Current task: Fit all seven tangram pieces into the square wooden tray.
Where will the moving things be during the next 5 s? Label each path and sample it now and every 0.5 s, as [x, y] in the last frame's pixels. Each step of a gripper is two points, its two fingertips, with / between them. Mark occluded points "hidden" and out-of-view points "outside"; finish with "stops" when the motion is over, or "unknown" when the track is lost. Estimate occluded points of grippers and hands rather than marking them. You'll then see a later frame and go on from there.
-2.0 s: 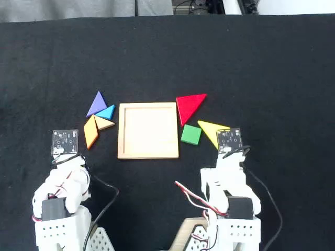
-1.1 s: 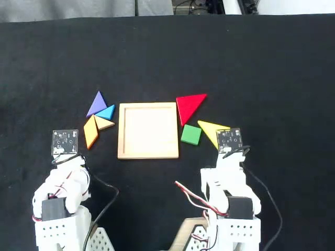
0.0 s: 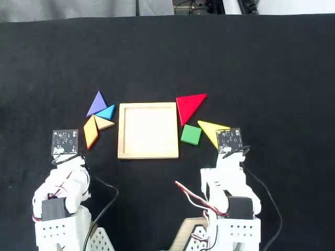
right gripper: [221, 163]/[226, 163] [221, 163]/[226, 163] [221, 162]/[226, 162] [220, 149]/[225, 149] [216, 123]/[222, 122] [224, 123]/[230, 121] [232, 123]/[237, 121] [227, 120]/[234, 117] [218, 138]/[230, 129] [215, 142]/[230, 129] [213, 142]/[229, 129]

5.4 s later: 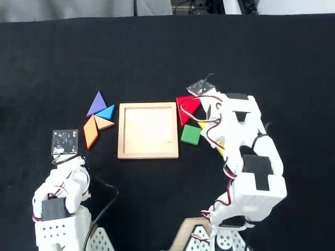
large yellow triangle: [218, 136] [217, 138] [217, 138] [216, 138] [211, 134] [175, 129] [153, 131] [149, 138] [147, 141] stops
right gripper: [213, 142]/[227, 129] [213, 142]/[225, 131] [213, 142]/[225, 131] [212, 142]/[225, 131] [207, 138]/[219, 127] [173, 135]/[180, 120] [153, 137]/[156, 120] [150, 144]/[150, 127] [147, 148]/[147, 130] [147, 149]/[148, 130] [147, 146]/[149, 128]

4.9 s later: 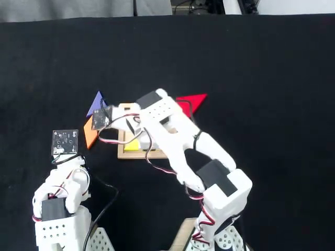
large red triangle: [189, 107] [189, 107] [189, 107] [189, 107] [189, 108] [189, 109] [190, 111] [192, 117] [193, 119] [195, 126] [198, 142]
green square: hidden [189, 136] [189, 136] [189, 136] [189, 136] [189, 136] [190, 137] [191, 139] [192, 140] [194, 145] [195, 159]
left gripper: [70, 168]/[75, 168] [70, 168]/[75, 168] [70, 168]/[75, 168] [70, 168]/[75, 168] [70, 168]/[75, 168] [70, 168]/[75, 168] [73, 168]/[78, 168] [79, 168]/[84, 168] [75, 155]/[80, 156] [63, 143]/[68, 142] [58, 140]/[63, 139]
right gripper: [147, 149]/[148, 130] [149, 132]/[154, 119] [151, 124]/[157, 115] [150, 131]/[154, 122] [166, 119]/[171, 111] [182, 108]/[188, 101] [200, 105]/[206, 99] [221, 116]/[226, 109] [221, 115]/[226, 109] [212, 121]/[217, 115] [212, 133]/[216, 126]

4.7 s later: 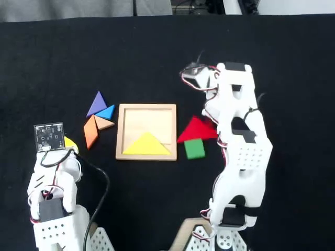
large red triangle: [197, 131] [199, 149] [200, 153] [200, 153] [200, 153] [200, 153] [200, 152] [200, 151] [199, 151] [196, 151] [195, 151]
green square: [195, 149] [196, 166] [196, 169] stops
right gripper: [210, 127]/[214, 120] [213, 136]/[217, 129] [205, 146]/[209, 136] [200, 156]/[203, 139] [199, 159]/[203, 138] [200, 159]/[204, 138] [202, 159]/[205, 138] [204, 159]/[206, 139] [204, 159]/[206, 139] [202, 157]/[203, 138] [200, 157]/[199, 137]

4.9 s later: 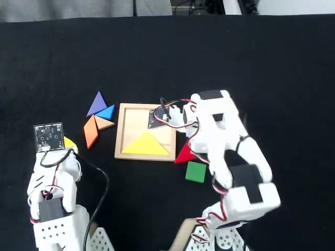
large red triangle: [195, 151] [195, 151] [195, 151] [193, 156] [192, 161] [191, 166] [191, 166] [191, 166] [191, 166] [192, 165] [194, 164]
green square: [196, 172] [196, 172] [196, 172] [196, 177] [196, 182] [197, 187] stops
right gripper: [200, 156]/[200, 137] [199, 158]/[197, 139] [198, 158]/[193, 139] [204, 161]/[200, 142] [210, 164]/[206, 145] [216, 167]/[213, 148] [203, 170]/[202, 150] [190, 174]/[192, 152] [188, 174]/[190, 152] [189, 173]/[194, 151] [189, 172]/[197, 150]

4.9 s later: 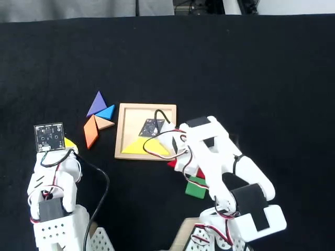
large red triangle: [193, 164] [196, 162] [198, 161] [199, 160] [199, 158] [199, 157] [198, 156] [196, 155] stops
right gripper: [189, 173]/[196, 151] [190, 170]/[201, 149] [192, 169]/[203, 148] [193, 168]/[205, 148] [195, 167]/[206, 147] [195, 166]/[207, 147] [194, 164]/[204, 146] [193, 163]/[201, 144] [192, 162]/[199, 143] stops

